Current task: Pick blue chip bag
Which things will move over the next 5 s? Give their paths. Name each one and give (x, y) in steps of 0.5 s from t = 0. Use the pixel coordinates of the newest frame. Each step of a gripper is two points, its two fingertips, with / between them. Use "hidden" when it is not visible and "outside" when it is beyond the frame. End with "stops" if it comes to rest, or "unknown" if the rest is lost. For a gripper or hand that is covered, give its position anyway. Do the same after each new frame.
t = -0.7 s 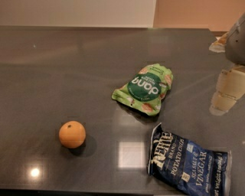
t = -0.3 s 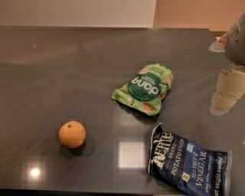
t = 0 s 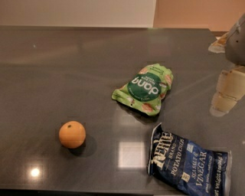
blue chip bag: (189, 165) (189, 165) (189, 165) (189, 165) (189, 165) (189, 165) (189, 165) (188, 167) (190, 165) (194, 157) (200, 141)
robot gripper: (209, 49)/(216, 114) (206, 57)/(219, 125) (203, 71)/(222, 144) (200, 89)/(224, 167) (196, 108)/(220, 189) (192, 118)/(214, 194) (188, 125)/(206, 194) (185, 137)/(193, 186) (188, 143)/(189, 167) (194, 139)/(193, 146) (200, 121)/(199, 129)

